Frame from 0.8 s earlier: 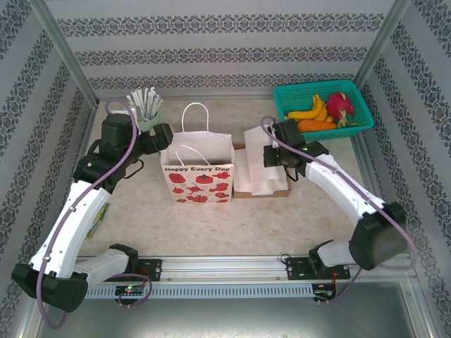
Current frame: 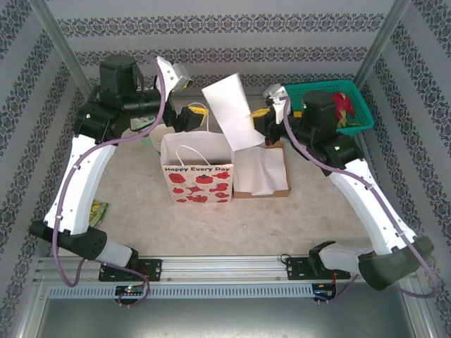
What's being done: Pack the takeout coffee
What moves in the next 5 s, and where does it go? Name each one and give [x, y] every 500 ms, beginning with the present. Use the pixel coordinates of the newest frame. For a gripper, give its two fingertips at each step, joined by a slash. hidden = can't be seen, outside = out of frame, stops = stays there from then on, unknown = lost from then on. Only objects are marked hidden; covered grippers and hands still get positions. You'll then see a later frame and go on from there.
white paper napkin: [233, 113] [217, 123] [211, 132] [216, 133] [216, 135] [207, 137] [202, 135] [200, 135] [196, 137] [186, 143] [179, 151]
robot's left gripper: [193, 84]/[207, 112] [201, 78]/[211, 110] [202, 83]/[204, 119] [203, 97]/[203, 119] [193, 112]/[193, 112] [182, 119]/[182, 120] [179, 120]/[179, 120] [173, 116]/[177, 134] [174, 126]/[174, 126] [162, 125]/[162, 125] [163, 133]/[163, 134]
robot's right gripper: [251, 117]/[252, 117] [232, 126]/[233, 125] [226, 131]/[226, 130] [225, 126]/[225, 125] [224, 132]/[225, 123] [207, 144]/[211, 120] [195, 129]/[197, 122] [198, 130]/[198, 129] [191, 133]/[191, 132] [184, 144]/[185, 132] [205, 142]/[217, 115]

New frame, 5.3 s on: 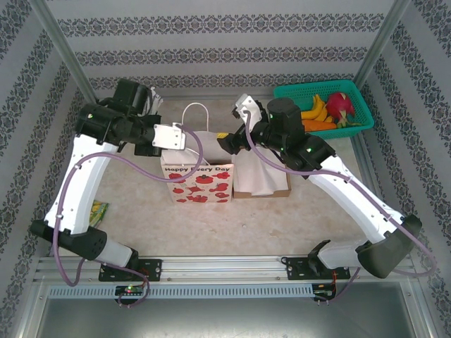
robot's left gripper: [169, 143]/[169, 143] [177, 151]/[177, 151] [176, 147]/[175, 151] [164, 143]/[164, 143] [176, 147]/[173, 154] [172, 126]/[167, 150] [167, 132]/[170, 157] [140, 131]/[166, 152] [92, 175]/[119, 165] [120, 171]/[144, 166] [129, 162]/[153, 159]
robot's right gripper: [219, 134]/[239, 112] [229, 138]/[252, 120] [232, 140]/[256, 123] [232, 140]/[256, 123] [234, 142]/[257, 126] [241, 144]/[265, 128] [244, 146]/[268, 131] [260, 133]/[286, 124] [302, 155]/[328, 159] [292, 153]/[316, 154] [291, 155]/[314, 155]

